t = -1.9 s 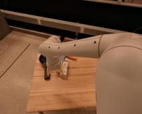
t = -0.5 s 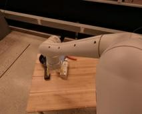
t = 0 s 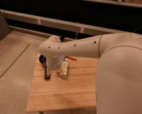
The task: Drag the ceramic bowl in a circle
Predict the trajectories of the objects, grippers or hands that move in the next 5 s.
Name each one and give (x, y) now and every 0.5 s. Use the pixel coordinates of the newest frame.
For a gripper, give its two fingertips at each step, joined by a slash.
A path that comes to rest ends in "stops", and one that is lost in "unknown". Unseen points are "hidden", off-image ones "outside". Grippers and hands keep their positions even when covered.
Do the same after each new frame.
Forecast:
robot's right gripper: (49, 75)/(63, 74) (49, 75)/(63, 74) (49, 75)/(63, 74) (49, 75)/(63, 73) (49, 72)/(63, 71) (47, 70)/(61, 68) (46, 70)/(60, 68) (42, 66)/(55, 63) (43, 64)/(55, 62) (41, 63)/(52, 60) (39, 61)/(49, 56)

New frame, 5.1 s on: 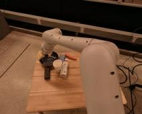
dark ceramic bowl: (49, 59) (49, 59) (49, 59) (49, 59) (49, 59) (49, 60) (48, 59) (48, 57) (48, 57) (43, 58) (44, 59)
robot's right gripper: (38, 60)/(48, 56) (37, 59)/(47, 55) (34, 61)/(43, 55) (35, 62)/(44, 57) (35, 65)/(43, 61) (37, 66)/(42, 64) (39, 64)/(40, 64) (40, 59)/(41, 58) (39, 59)/(40, 59) (35, 58)/(35, 57) (35, 60)/(35, 59)

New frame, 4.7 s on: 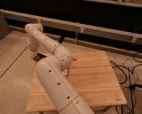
dark ceramic bowl: (40, 58) (46, 59) (48, 59) (48, 58) (48, 57) (42, 57) (37, 58) (38, 58) (39, 58) (41, 58) (46, 59)
robot's right gripper: (33, 58)/(34, 58) (38, 60)/(38, 59) (44, 58)/(45, 58) (44, 59)/(44, 58) (40, 59)/(40, 58) (32, 59)/(32, 58) (29, 57)/(30, 57) (30, 56)/(30, 56) (32, 56)/(33, 56) (31, 61)/(32, 60) (38, 64)/(39, 64)

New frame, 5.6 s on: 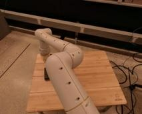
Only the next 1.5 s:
dark ceramic bowl: (53, 60) (53, 59) (53, 58) (53, 57)
robot's right gripper: (46, 62)/(47, 62) (47, 60)/(47, 60) (45, 59)/(46, 59) (45, 59)/(45, 59)

